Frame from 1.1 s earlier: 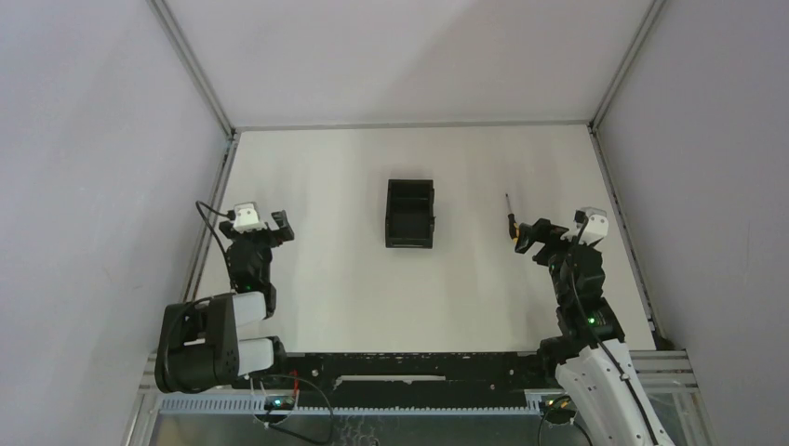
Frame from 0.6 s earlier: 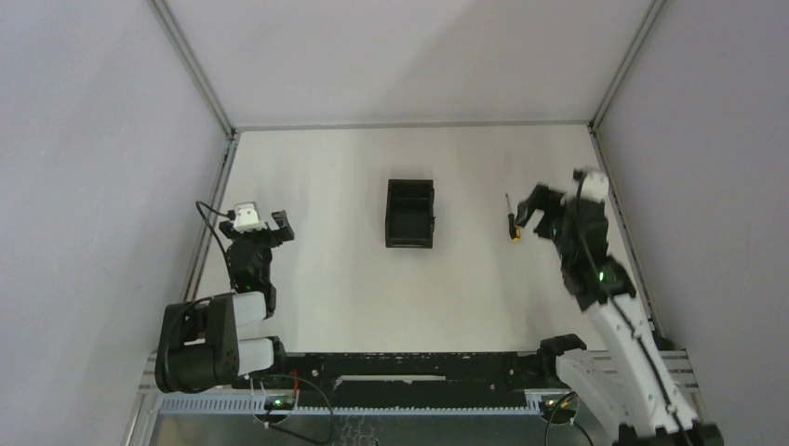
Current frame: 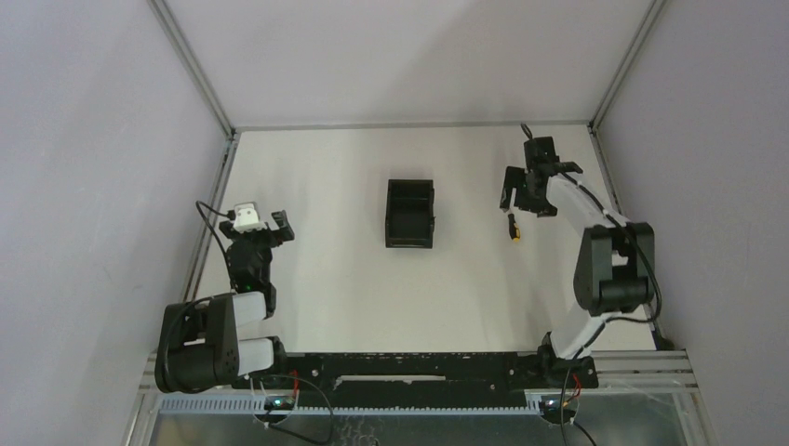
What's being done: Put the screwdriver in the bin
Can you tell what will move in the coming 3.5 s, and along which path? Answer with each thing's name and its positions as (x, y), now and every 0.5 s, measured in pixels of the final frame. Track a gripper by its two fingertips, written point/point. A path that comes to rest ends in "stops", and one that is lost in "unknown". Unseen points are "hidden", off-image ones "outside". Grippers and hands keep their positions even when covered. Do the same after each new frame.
black and yellow screwdriver: (512, 219) (511, 216) (515, 196) (487, 176) (416, 197) (414, 219) stops
right gripper: (503, 208)/(524, 211) (508, 229)/(516, 229) (511, 208)/(520, 209) (482, 186)/(492, 187) (414, 206)/(423, 204) (410, 223)/(422, 219) (431, 210)/(450, 209) (513, 191)/(533, 197)

